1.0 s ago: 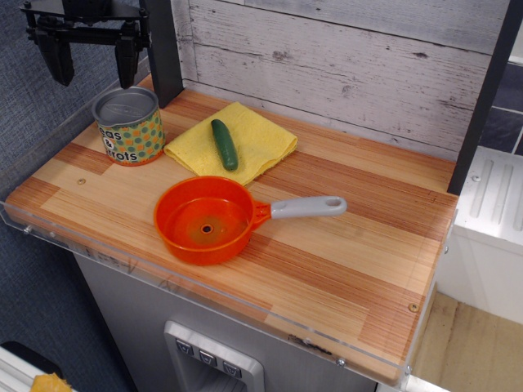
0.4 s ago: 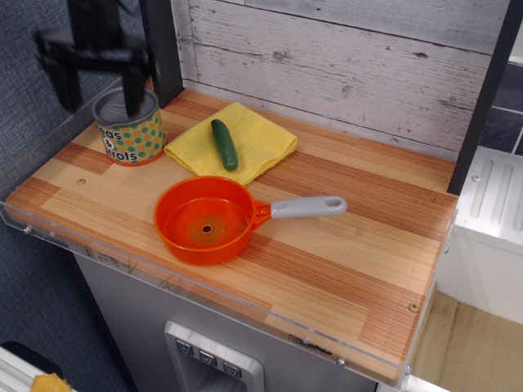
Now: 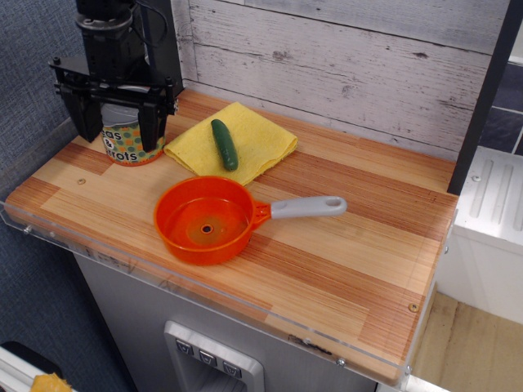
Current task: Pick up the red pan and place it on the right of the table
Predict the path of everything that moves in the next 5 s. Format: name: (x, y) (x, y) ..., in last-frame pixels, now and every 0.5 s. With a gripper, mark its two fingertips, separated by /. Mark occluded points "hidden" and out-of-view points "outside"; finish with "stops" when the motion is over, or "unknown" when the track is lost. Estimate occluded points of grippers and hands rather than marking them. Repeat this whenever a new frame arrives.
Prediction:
red pan with grey handle: (224, 218) (224, 218) (224, 218) (226, 225) (227, 233) (260, 215) (297, 197) (332, 199) (348, 225) (357, 241) (357, 247)
black robot gripper: (90, 141)/(150, 151) (110, 182)/(164, 197) (131, 205)/(177, 223) (145, 212)/(174, 225) (159, 220)/(170, 228) (189, 219)/(201, 222) (225, 221)/(240, 217) (269, 240)/(286, 230) (294, 278)/(311, 263) (300, 295)/(326, 276) (288, 301)/(332, 276)

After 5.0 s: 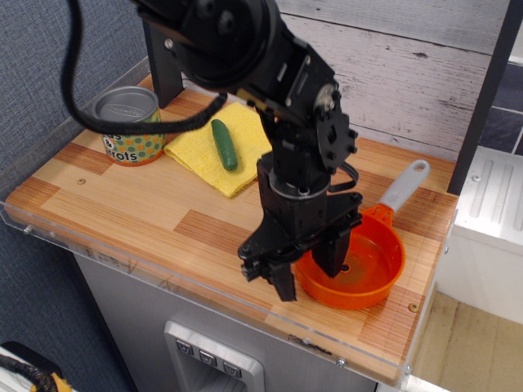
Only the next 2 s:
black robot gripper: (288, 301)/(332, 276) (253, 243)/(314, 232) (218, 177)/(290, 182) (179, 145)/(244, 156) (117, 120)/(181, 131)

